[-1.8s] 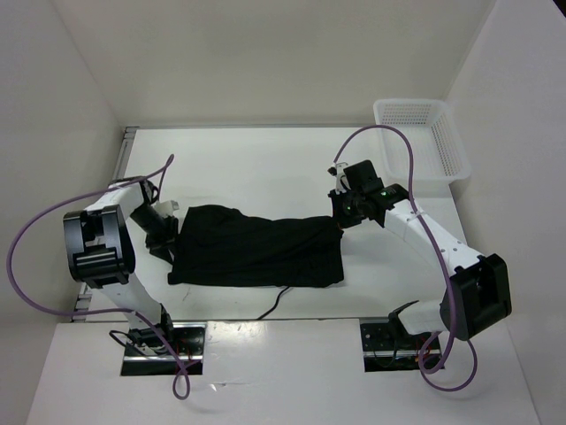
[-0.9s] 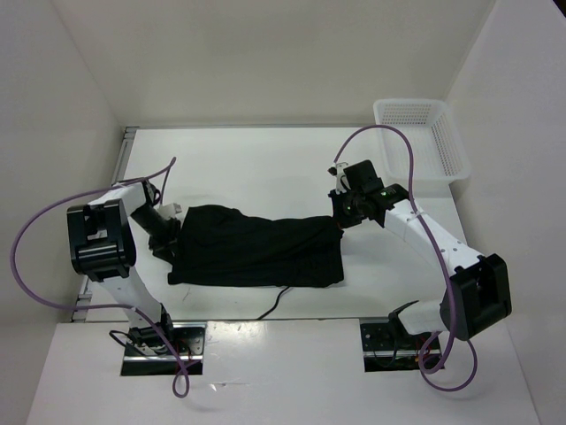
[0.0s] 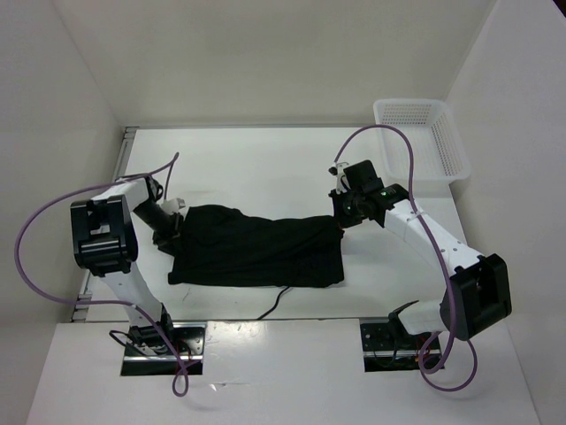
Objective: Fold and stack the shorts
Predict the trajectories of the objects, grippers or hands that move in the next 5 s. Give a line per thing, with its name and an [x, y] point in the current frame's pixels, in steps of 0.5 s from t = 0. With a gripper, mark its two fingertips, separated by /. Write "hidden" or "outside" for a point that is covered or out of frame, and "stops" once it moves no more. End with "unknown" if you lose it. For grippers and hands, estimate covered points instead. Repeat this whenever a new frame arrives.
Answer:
black drawstring shorts: [255, 251] [256, 249] [256, 221] [266, 226] [272, 235] [271, 245] [269, 247] [269, 248] [269, 248] [268, 238] [264, 211]
robot's left gripper: [183, 258]/[188, 257] [184, 244]/[184, 244] [171, 164]/[171, 164] [180, 165]/[180, 165] [191, 239]/[191, 239] [188, 249]/[188, 249] [182, 263]/[182, 263] [175, 265]/[180, 264] [211, 224]/[218, 225] [215, 229]/[222, 228] [212, 187]/[221, 187]
robot's right gripper: [335, 224]/[335, 224] [336, 222]/[336, 222] [340, 177]/[340, 177] [348, 170]/[348, 170] [351, 213]/[351, 213] [356, 222]/[356, 222] [328, 238]/[336, 235] [330, 233]/[333, 232] [327, 230]/[327, 230] [324, 220]/[324, 220] [324, 173]/[326, 173]

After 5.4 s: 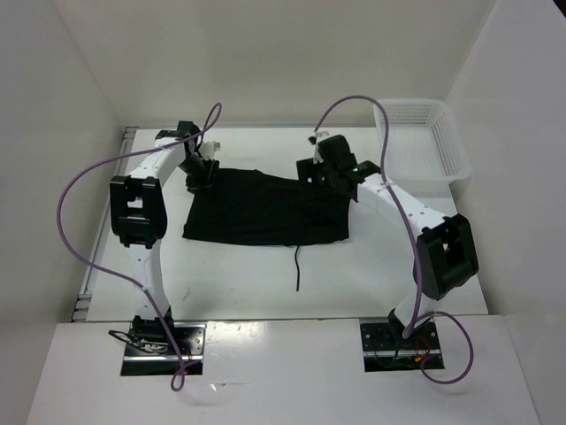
black drawstring shorts: [264, 211] [264, 211] [266, 213] [269, 217] [270, 221] [270, 222] [270, 219] [272, 199] [270, 196] [269, 198] [266, 206]
robot's left gripper: [208, 199]/[218, 199] [203, 231]/[213, 231] [202, 238]/[210, 237] [200, 237]/[200, 237] [195, 228]/[197, 228] [216, 204]/[220, 204] [213, 205]/[217, 205] stops
robot's right gripper: [301, 192]/[323, 187] [314, 210]/[329, 204] [326, 216]/[326, 216] [334, 226]/[335, 225] [323, 269]/[330, 253] [304, 210]/[304, 210] [309, 215]/[309, 215] [312, 174]/[312, 174] [263, 202]/[263, 202] [269, 219]/[269, 219] [272, 220]/[272, 220]

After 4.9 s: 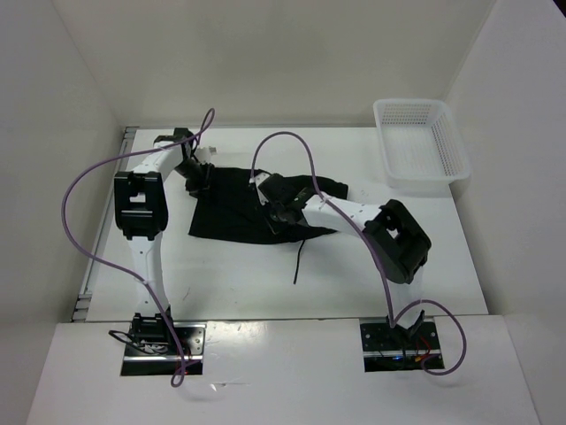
black drawstring shorts: [266, 206] [264, 206] [258, 207] [257, 208] [257, 208] [257, 208] [257, 209] [257, 212] [262, 212] [272, 208] [286, 202]
robot's left gripper: [210, 203]/[215, 202] [202, 205]/[207, 204] [193, 209]/[198, 207] [194, 210]/[200, 208] [194, 211]/[201, 208] [194, 211]/[201, 209] [195, 212]/[201, 210] [195, 212]/[201, 210] [195, 212]/[201, 210] [195, 214]/[203, 211] [212, 210]/[222, 207]
robot's right gripper: [273, 227]/[273, 227] [277, 208]/[277, 208] [290, 223]/[290, 223] [322, 187]/[344, 195] [328, 204]/[345, 217] [324, 212]/[334, 221] [340, 210]/[340, 210] [331, 227]/[343, 239] [327, 227]/[338, 239] [338, 225]/[339, 225] [363, 188]/[364, 189]

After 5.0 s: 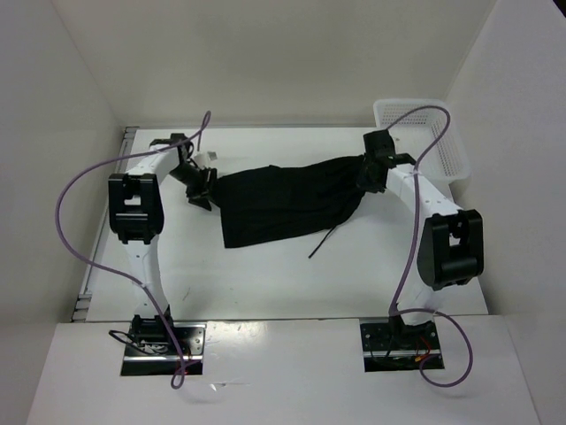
black drawstring shorts: [287, 202] [273, 205] [253, 214] [252, 214] [252, 213] [252, 213] [252, 213] [248, 215] [245, 215] [238, 214] [233, 216]
robot's left gripper: [212, 210]/[222, 207] [226, 209]/[228, 208] [225, 208]/[226, 208] [183, 199]/[194, 196] [232, 196]/[246, 197] [226, 213]/[242, 215] [238, 221]/[238, 221] [220, 206]/[220, 206] [213, 232]/[213, 232] [207, 228]/[207, 228] [195, 232]/[202, 230]
robot's right gripper: [362, 188]/[363, 188] [266, 196]/[267, 196] [237, 213]/[238, 213] [205, 228]/[220, 215] [283, 197]/[306, 194] [285, 241]/[308, 236] [283, 243]/[302, 239] [281, 238]/[296, 235] [283, 229]/[294, 225] [267, 217]/[267, 217] [272, 226]/[272, 226]

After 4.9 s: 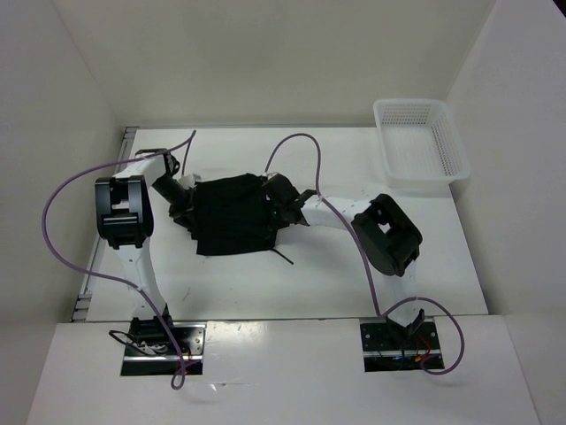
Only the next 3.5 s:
black drawstring shorts: [233, 216] [233, 216] [233, 216] [235, 214] [266, 199] stops
robot's left gripper: [197, 232]/[201, 230] [186, 201]/[202, 195] [187, 201]/[199, 198] [197, 205]/[200, 204] [220, 197]/[228, 196] [189, 181]/[210, 178] [116, 172]/[144, 167] [118, 180]/[146, 174]
robot's right gripper: [270, 227]/[270, 227] [264, 177]/[279, 176] [261, 182]/[273, 181] [265, 183]/[265, 183] [293, 166]/[305, 170] [311, 133]/[338, 136] [416, 144]/[446, 159] [408, 151]/[439, 165]

